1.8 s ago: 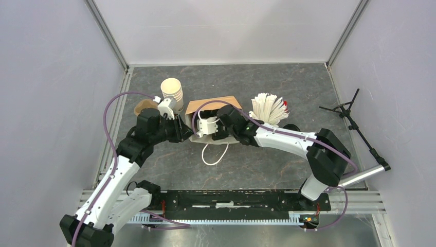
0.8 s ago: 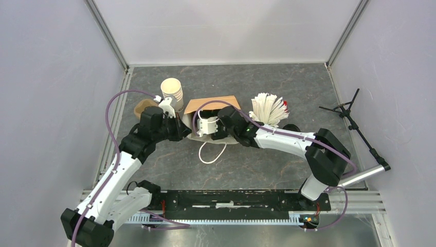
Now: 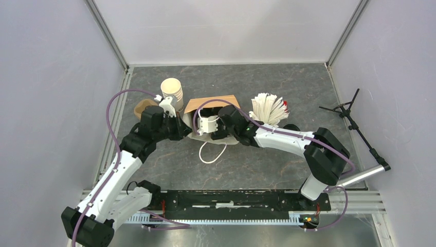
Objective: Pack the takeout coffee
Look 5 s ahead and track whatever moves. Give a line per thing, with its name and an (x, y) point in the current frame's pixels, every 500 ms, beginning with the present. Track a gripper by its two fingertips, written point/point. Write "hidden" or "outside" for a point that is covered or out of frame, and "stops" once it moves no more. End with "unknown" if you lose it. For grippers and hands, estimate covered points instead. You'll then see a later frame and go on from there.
robot's left gripper: (192, 130)/(192, 130) (192, 129)/(192, 129) (192, 129)/(192, 129) (192, 129)/(192, 129) (192, 129)/(192, 129) (192, 129)/(192, 129) (192, 129)/(192, 129) (192, 128)/(192, 128) (193, 127)/(193, 127) (195, 124)/(195, 124) (197, 119)/(197, 119)
robot's right gripper: (224, 124)/(224, 106) (225, 126)/(224, 107) (225, 128)/(223, 109) (226, 128)/(224, 109) (225, 129)/(224, 109) (225, 134)/(222, 115) (224, 134)/(221, 115) (221, 133)/(219, 117) (219, 130)/(217, 114) (217, 132)/(216, 116) (214, 129)/(214, 113)

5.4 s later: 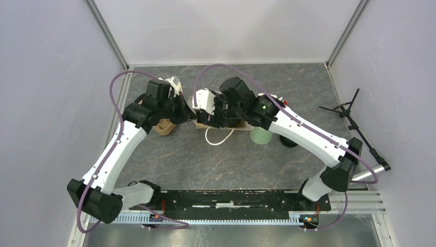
robot's left gripper: (197, 117)/(197, 117) (198, 117)/(198, 117) (197, 117)/(197, 117) (196, 116)/(196, 116) (192, 110)/(197, 107) (177, 96)/(195, 91) (167, 105)/(187, 102) (168, 107)/(187, 105) stops
robot's right gripper: (209, 123)/(212, 106) (207, 121)/(211, 106) (206, 110)/(212, 97) (204, 105)/(210, 92) (201, 101)/(209, 87) (217, 81)/(235, 66) (248, 102)/(263, 96) (252, 122)/(259, 119) (254, 126)/(261, 122) (258, 122)/(260, 120) (263, 118)/(264, 117)

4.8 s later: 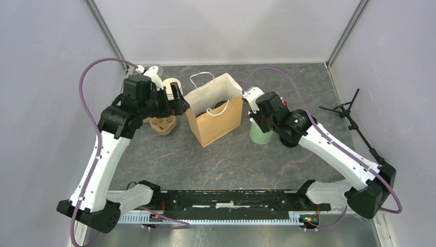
white wrapped straw: hidden (270, 108) (252, 95) (234, 81) (224, 90) (223, 100) (230, 99) stops
robot's right gripper: (261, 121)/(261, 120) (273, 92)/(273, 92) (285, 68)/(286, 68) (250, 69)/(252, 69) (225, 79)/(227, 79) (221, 84)/(224, 83) (249, 87)/(256, 83) (249, 115)/(257, 110) (248, 116)/(254, 111) (250, 118)/(254, 114) (254, 114)/(255, 114)

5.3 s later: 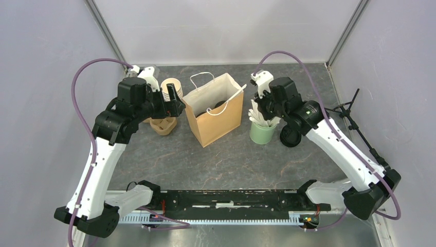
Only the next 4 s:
white wrapped straw: (262, 115) (266, 99) (265, 81) (242, 73) (220, 91) (216, 98) (225, 100) stops
robot's left gripper: (164, 107)/(184, 105) (165, 108)/(185, 107) (166, 109)/(186, 108) (164, 108)/(184, 107) (163, 108)/(183, 107) (163, 108)/(183, 107) (162, 108)/(182, 107) (160, 92)/(179, 93) (159, 102)/(179, 105)
robot's right gripper: (259, 108)/(259, 108) (267, 79)/(268, 79) (283, 62)/(283, 62) (252, 55)/(253, 55) (231, 75)/(232, 74) (220, 78)/(222, 78) (232, 72)/(249, 67) (256, 83)/(278, 76) (266, 99)/(288, 94)

